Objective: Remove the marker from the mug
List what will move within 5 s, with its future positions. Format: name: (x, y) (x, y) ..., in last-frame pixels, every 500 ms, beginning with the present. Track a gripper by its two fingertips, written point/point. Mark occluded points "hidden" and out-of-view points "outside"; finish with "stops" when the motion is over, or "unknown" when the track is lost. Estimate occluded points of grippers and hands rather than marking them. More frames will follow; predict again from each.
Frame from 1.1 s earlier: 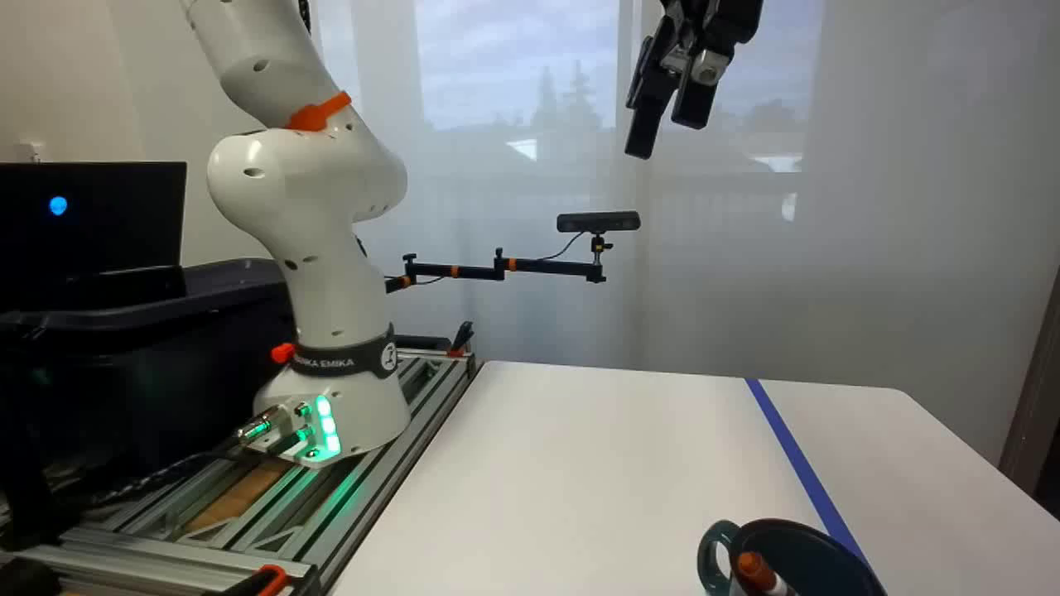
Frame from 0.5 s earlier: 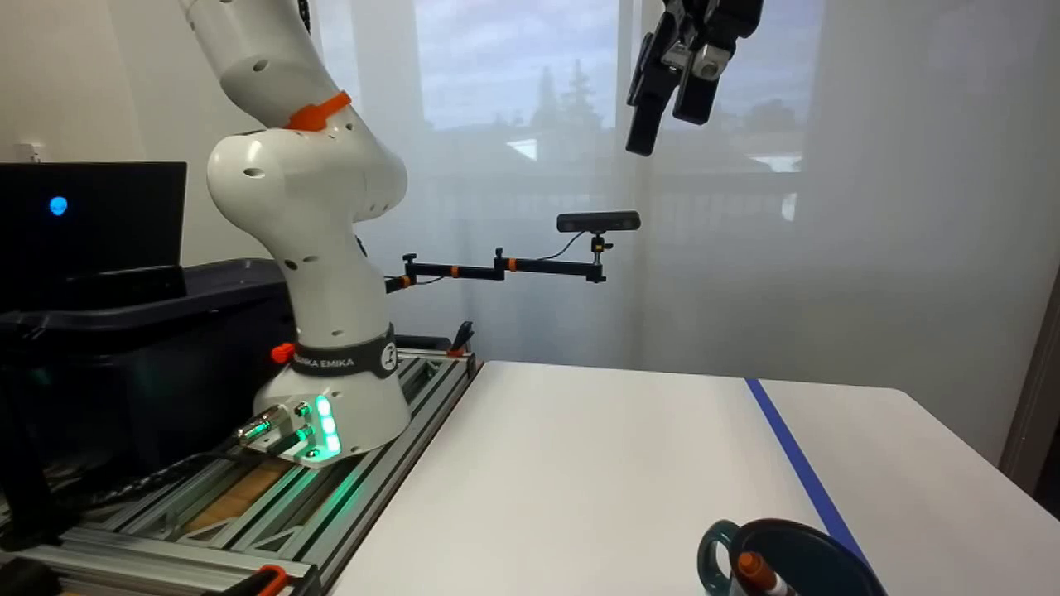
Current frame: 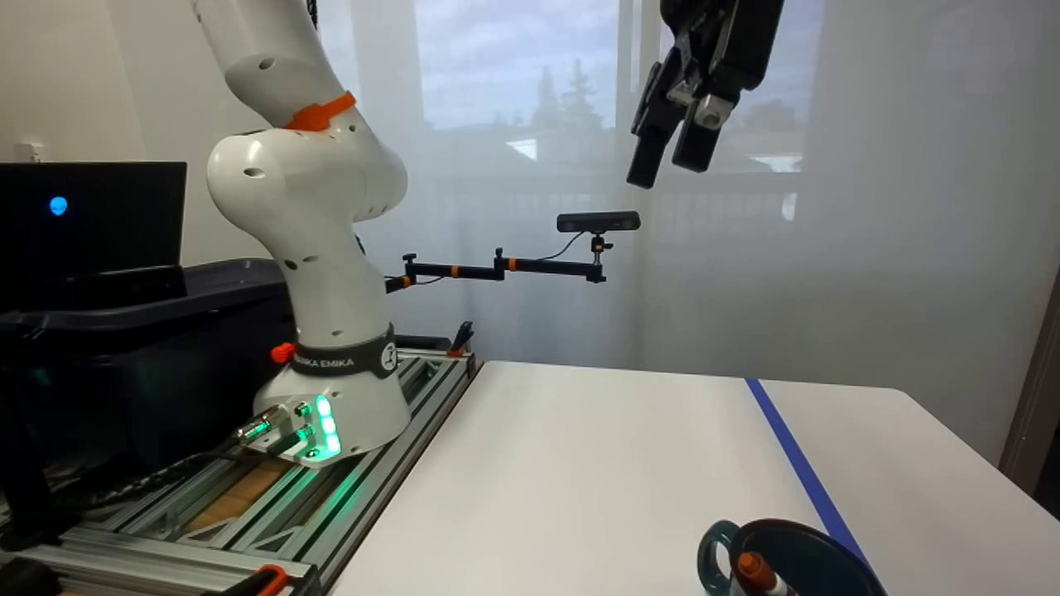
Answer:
orange-capped marker: (768, 583) (768, 583) (768, 583) (768, 583) (768, 583) (768, 583) (768, 583) (768, 583) (768, 583) (773, 582) (785, 546)
gripper: (688, 165)/(640, 184) (739, 321)/(687, 289) (786, 435)/(732, 367) (833, 509)/(769, 423) (843, 550)/(782, 461) (804, 553)/(780, 510) (786, 570)/(763, 524) (797, 593)/(773, 549) outside/(764, 558) outside/(755, 571) (793, 574)/(780, 553)

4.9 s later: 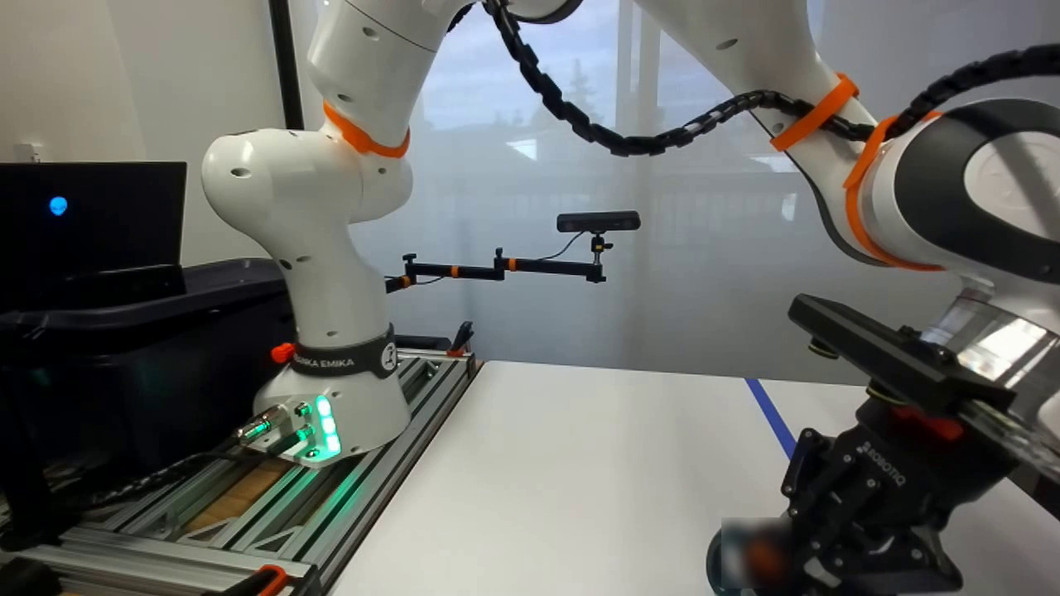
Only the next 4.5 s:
orange-capped marker: (782, 579) (795, 455) (801, 428) (803, 450) (805, 471) (785, 481) (765, 498) (768, 510) (777, 519) (796, 531)
gripper: (783, 592)/(772, 570) (790, 459)/(777, 443) (776, 379)/(763, 369) (781, 435)/(768, 425) (801, 481)/(789, 470) (780, 486)/(769, 474) (754, 506)/(722, 465) (778, 436)/(733, 385) (790, 306)/(765, 271) (790, 294)/(771, 262)

